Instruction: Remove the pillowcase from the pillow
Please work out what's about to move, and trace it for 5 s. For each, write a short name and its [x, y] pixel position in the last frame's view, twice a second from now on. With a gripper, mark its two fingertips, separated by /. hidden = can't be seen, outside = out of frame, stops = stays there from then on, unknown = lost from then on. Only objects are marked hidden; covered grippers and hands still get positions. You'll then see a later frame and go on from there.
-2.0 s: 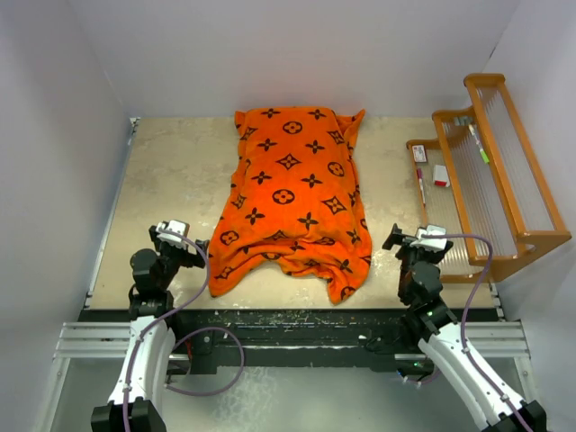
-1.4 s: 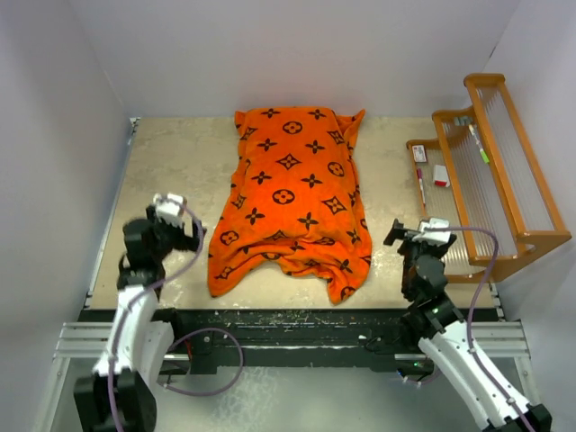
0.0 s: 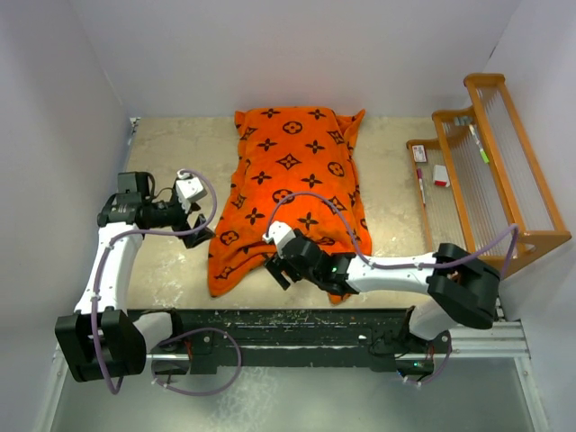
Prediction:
orange patterned pillowcase: [292, 200] [292, 194] [292, 185] [290, 183] [288, 182] [286, 181] [286, 181] [286, 180] [285, 177] [284, 162] [262, 167]
white pillow: hidden hidden hidden hidden hidden [284, 179] [284, 179] [284, 178] [284, 176] [283, 162] [261, 159]
robot's left gripper: [202, 209]/[216, 234] [206, 208]/[217, 237] [229, 217]/[235, 252] [234, 203]/[243, 232] [245, 202]/[245, 203] [250, 208]/[250, 233] [260, 224]/[255, 242] [261, 216]/[254, 245] [257, 217]/[257, 217] [254, 164]/[254, 164] [233, 88]/[233, 88]
robot's right gripper: [275, 272]/[294, 252] [302, 257]/[302, 257] [286, 201]/[286, 200] [271, 158]/[271, 157] [287, 158]/[287, 158] [304, 128]/[305, 128] [296, 130]/[296, 130] [297, 129]/[297, 129] [298, 127]/[298, 127] [306, 119]/[312, 119] [316, 81]/[353, 77]

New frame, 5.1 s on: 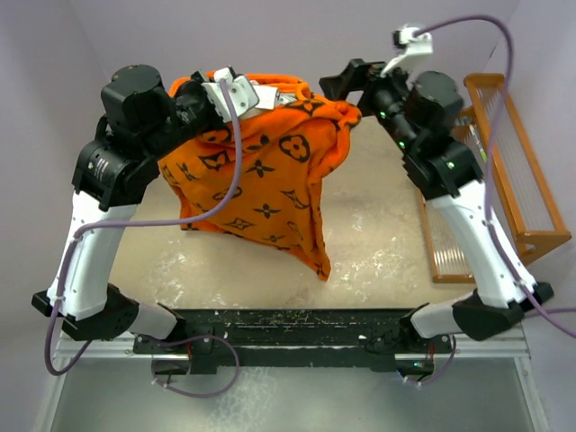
orange patterned pillowcase: [259, 168] [273, 158] [268, 155] [271, 156] [259, 169] [257, 173] [258, 183] [255, 188] [254, 197] stops
white pillow: [258, 158] [270, 153] [265, 151] [271, 153] [264, 158] [260, 158] [261, 170] [259, 178] [257, 189] [257, 184] [258, 184]
robot's left gripper: [233, 86]/[233, 86] [247, 102]/[247, 102] [242, 108]/[242, 108] [245, 110]/[245, 110] [244, 112]/[244, 112] [235, 113]/[235, 113] [237, 126]/[237, 126] [231, 153]/[231, 153] [230, 161]/[230, 161] [234, 155]/[234, 155] [234, 156]/[234, 156]
robot's right gripper: [322, 79]/[360, 74] [328, 116]/[361, 100] [315, 125]/[329, 120] [347, 142]/[348, 142] [327, 184]/[327, 184] [336, 131]/[368, 110] [295, 171]/[311, 133] [294, 170]/[312, 127] [264, 198]/[272, 153] [264, 194]/[276, 149] [260, 180]/[273, 134]

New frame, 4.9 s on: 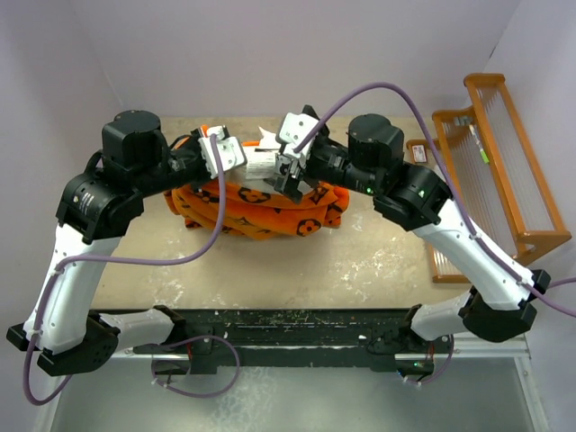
orange patterned pillowcase: [255, 193] [255, 193] [259, 190] [265, 187] [271, 187] [282, 185] [288, 188] [288, 188] [286, 187] [285, 192] [285, 205]
white pillow: [257, 184] [258, 184] [266, 180] [273, 178] [279, 178] [291, 172] [296, 175] [292, 173] [294, 170] [293, 171] [296, 167]
robot's left gripper: [233, 156]/[233, 156] [233, 158]/[233, 158] [206, 130]/[225, 163] [218, 139]/[227, 156] [221, 144]/[221, 144] [164, 120]/[180, 133] [210, 140]/[230, 179] [231, 143]/[239, 188] [207, 150]/[218, 183] [221, 170]/[221, 170] [200, 195]/[200, 195]
robot's right gripper: [265, 176]/[282, 132] [253, 182]/[259, 158] [279, 164]/[280, 161] [285, 169]/[286, 165] [293, 170]/[295, 166] [312, 161]/[315, 157] [315, 164]/[318, 161] [309, 157]/[311, 153] [316, 151]/[318, 148] [316, 153]/[318, 149] [326, 134]/[329, 131]

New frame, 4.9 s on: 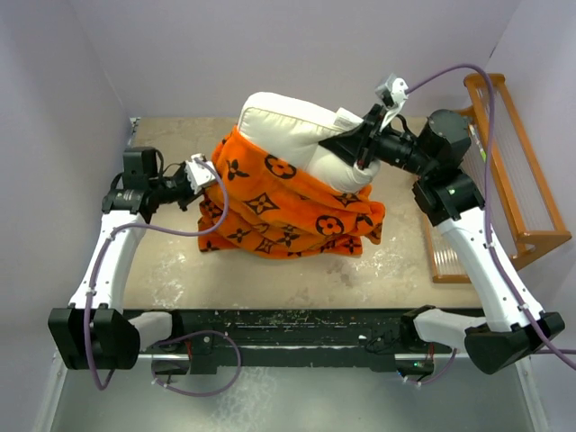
orange patterned pillowcase: [286, 203] [283, 210] [281, 204] [274, 204] [270, 220] [267, 219] [264, 212] [263, 213] [243, 215] [227, 212] [222, 214]
white pillow: [296, 169] [295, 160] [286, 151] [266, 162] [256, 181] [255, 175] [254, 166] [253, 166] [248, 146] [241, 136] [241, 145]
robot's left gripper: [211, 188]/[211, 188] [177, 200]/[177, 200] [172, 136]/[188, 172] [188, 100]/[204, 146] [224, 138]/[230, 178] [226, 137]/[235, 158] [220, 129]/[230, 146] [219, 131]/[230, 148] [219, 100]/[230, 113] [205, 53]/[221, 67] [214, 89]/[226, 110]
robot's right gripper: [323, 138]/[325, 135] [339, 128]/[341, 125] [324, 116]/[327, 113] [276, 146]/[278, 142] [261, 154]/[263, 150] [276, 147]/[296, 117] [322, 183]/[342, 169] [321, 170]/[324, 168] [316, 203]/[316, 203] [277, 238]/[278, 238] [273, 194]/[299, 166]

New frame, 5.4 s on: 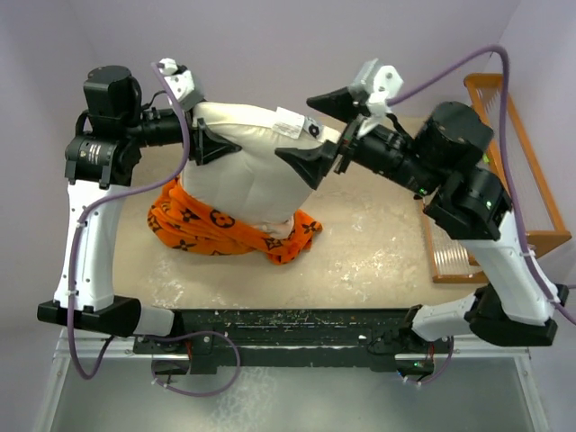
orange patterned pillowcase: [229, 222] [229, 225] [229, 225] [230, 222] [246, 209] [261, 198] [254, 202] [252, 203] [233, 202] [207, 209] [182, 177]
white pillow: [251, 171] [258, 183] [263, 189] [273, 186] [295, 177] [310, 172] [304, 177] [308, 172] [304, 160] [334, 121] [335, 127]
robot's left gripper: [235, 121]/[242, 144] [245, 147]/[249, 172] [253, 158]/[254, 184] [254, 156]/[256, 182] [194, 144]/[210, 173] [187, 156]/[203, 177] [196, 166]/[210, 176] [207, 169]/[207, 169] [165, 166]/[165, 166] [129, 183]/[129, 183] [128, 118]/[128, 118]
robot's right gripper: [275, 147]/[304, 101] [254, 183]/[268, 138] [274, 171]/[290, 124] [263, 186]/[268, 164] [328, 157]/[330, 154] [322, 162]/[324, 158] [317, 166]/[319, 162] [321, 166]/[323, 162] [338, 138]/[341, 134] [383, 118]/[388, 115] [378, 110]/[382, 108]

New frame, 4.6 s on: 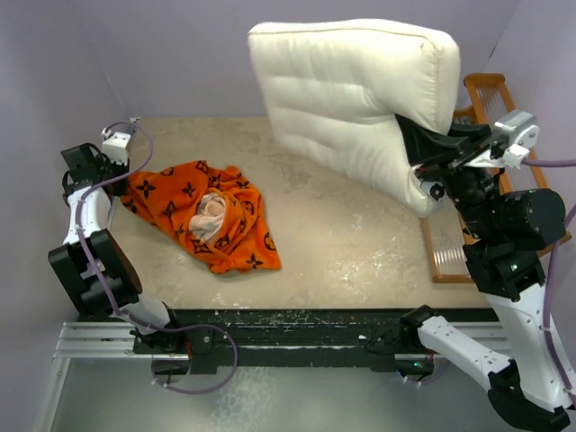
orange patterned pillowcase: [205, 215] [174, 164] [155, 177] stops
white pillow: [360, 104] [327, 135] [306, 147] [303, 163] [312, 191] [320, 196] stops
robot's left gripper: [128, 182]/[128, 182] [101, 82]/[101, 82] [145, 106]/[173, 123] [168, 151]/[192, 170] [168, 182]/[194, 195] [171, 191]/[198, 199] [175, 210]/[202, 217] [182, 226]/[208, 236] [182, 227]/[208, 235] [168, 224]/[199, 231] [169, 229]/[199, 235]
robot's right gripper: [400, 110]/[406, 106] [358, 121]/[362, 119] [335, 126]/[338, 126] [328, 153]/[360, 154] [365, 184]/[399, 189] [385, 204]/[418, 214] [410, 213]/[438, 233] [418, 227]/[444, 250] [406, 232]/[435, 249] [398, 219]/[430, 232] [399, 219]/[432, 230]

